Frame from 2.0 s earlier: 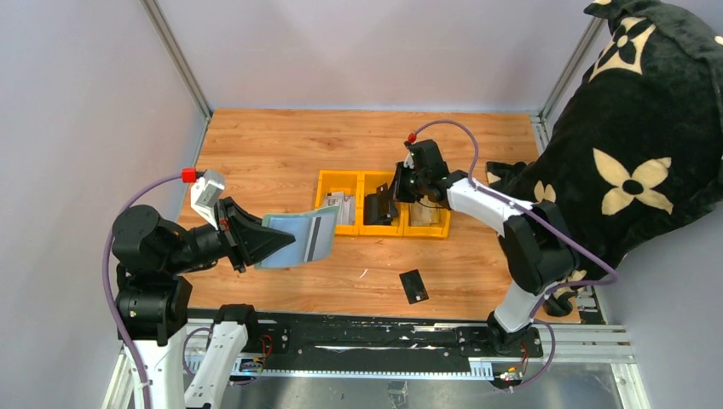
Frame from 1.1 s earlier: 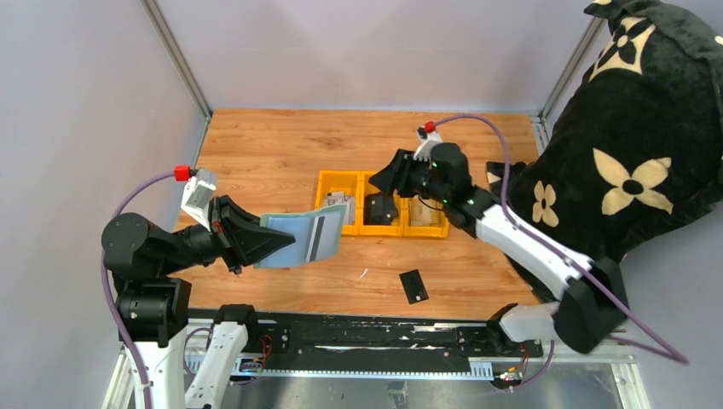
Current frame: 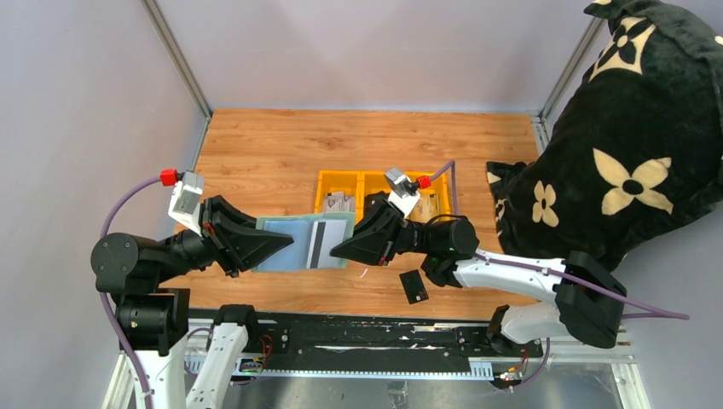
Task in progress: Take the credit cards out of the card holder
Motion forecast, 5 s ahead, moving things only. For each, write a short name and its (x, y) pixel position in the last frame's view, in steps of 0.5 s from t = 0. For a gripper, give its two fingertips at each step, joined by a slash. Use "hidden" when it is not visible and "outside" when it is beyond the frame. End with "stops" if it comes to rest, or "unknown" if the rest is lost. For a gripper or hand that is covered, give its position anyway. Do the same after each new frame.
light blue card holder: (303, 242) (314, 250) (318, 271) (300, 276) (291, 270) (298, 243) (309, 229) (333, 249) (332, 247) (332, 236) (332, 232)
grey card with black stripe: (323, 244) (323, 251) (322, 268) (306, 270) (297, 261) (301, 232) (308, 217) (322, 238) (320, 235) (321, 226) (320, 223)
robot's left gripper: (291, 230)/(292, 236) (285, 224)/(297, 253) (289, 235)/(299, 265) (299, 257)/(300, 264) (298, 240)/(298, 240) (298, 201)/(299, 202) (293, 202)/(307, 220) (307, 231)/(313, 250) (316, 246)/(317, 251) (317, 243)/(317, 244) (317, 237)/(317, 238)
robot's right gripper: (331, 250)/(329, 248) (331, 238)/(331, 238) (333, 267)/(333, 267) (311, 272)/(311, 272) (318, 254)/(320, 238) (311, 221)/(310, 214) (310, 212)/(310, 212) (334, 242)/(334, 241) (324, 243)/(324, 243) (333, 220)/(338, 204) (332, 231)/(334, 213)

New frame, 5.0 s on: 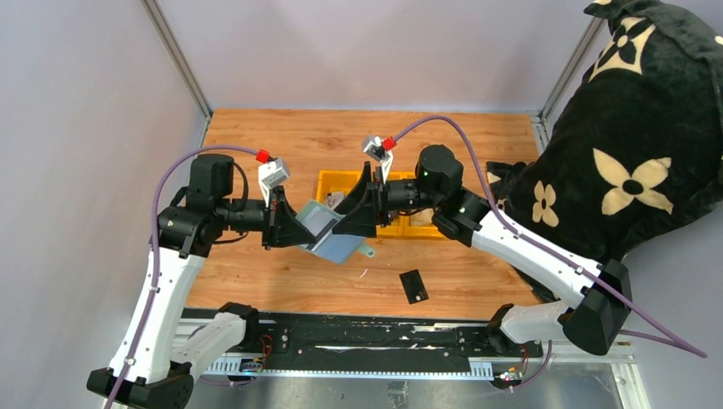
light blue card holder: (332, 233) (331, 239) (330, 244) (327, 236) (322, 217) (322, 212) (322, 212) (324, 215) stops
grey card with black stripe: (320, 223) (316, 232) (312, 239) (313, 233) (313, 218) (313, 212) (313, 212) (315, 215) (319, 218) stops
robot's left gripper: (316, 238)/(316, 238) (317, 237)/(317, 248) (319, 246)/(319, 248) (319, 237)/(319, 237) (319, 221)/(319, 222) (320, 214)/(320, 215) (319, 214)/(319, 215) (321, 218)/(322, 220) stops
robot's right gripper: (332, 229)/(333, 213) (331, 226)/(331, 226) (326, 230)/(326, 229) (353, 206)/(356, 193) (335, 225)/(338, 220) (324, 216)/(325, 214) (323, 214)/(323, 214) (328, 218)/(328, 218) (330, 219)/(330, 219) (336, 222)/(336, 222) (331, 218)/(331, 218)

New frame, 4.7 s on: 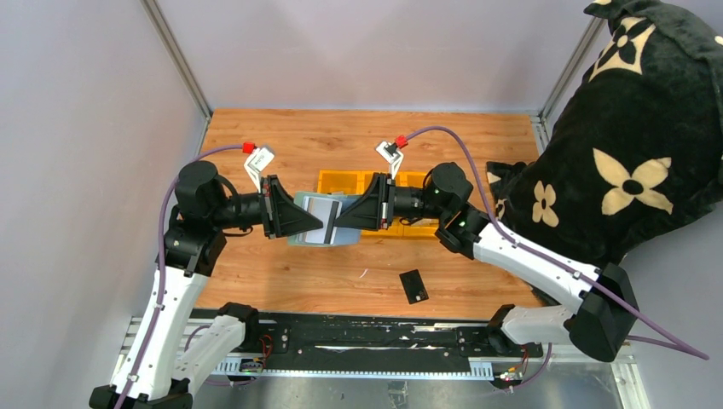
light blue card holder: (325, 219) (327, 218) (328, 217) (326, 215) (326, 216) (327, 219) (328, 217) (319, 215) (307, 227) (297, 248) (291, 254)
grey card with black stripe: (322, 220) (323, 219) (324, 218) (323, 217) (323, 217) (328, 220) (334, 220) (368, 206) (371, 193) (344, 203) (339, 209)
robot's left gripper: (322, 224)/(322, 224) (322, 223)/(322, 223) (322, 221)/(322, 222) (322, 220)/(322, 221) (322, 219)/(322, 221) (323, 222)/(323, 224) (322, 222)/(323, 223) (312, 214)/(312, 214) (301, 231)/(301, 232) (287, 249)/(287, 249) (285, 247)/(285, 247)
robot's right gripper: (334, 220)/(334, 218) (335, 219)/(335, 219) (346, 215)/(346, 215) (340, 222)/(339, 221) (333, 223)/(333, 223) (337, 223)/(337, 223) (345, 225)/(345, 225) (374, 209)/(374, 209) (388, 195)/(388, 195) (342, 204)/(342, 204) (337, 202)/(344, 202)

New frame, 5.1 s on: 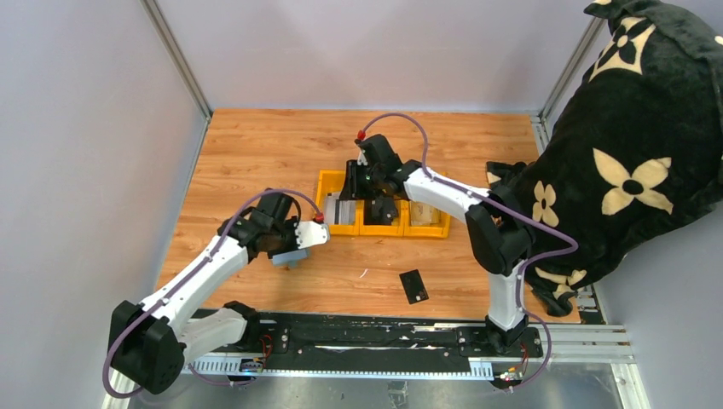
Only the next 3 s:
robot's left gripper: (285, 240)/(286, 240) (289, 230)/(291, 242) (292, 255)/(293, 269) (292, 214)/(301, 246) (267, 200)/(292, 218) (269, 202)/(296, 212) (256, 191)/(287, 196)
robot's right gripper: (340, 197)/(348, 197) (365, 190)/(375, 190) (380, 192)/(389, 193) (415, 195)/(438, 196) (472, 212)/(504, 217) (494, 213)/(525, 221) (481, 211)/(511, 214)

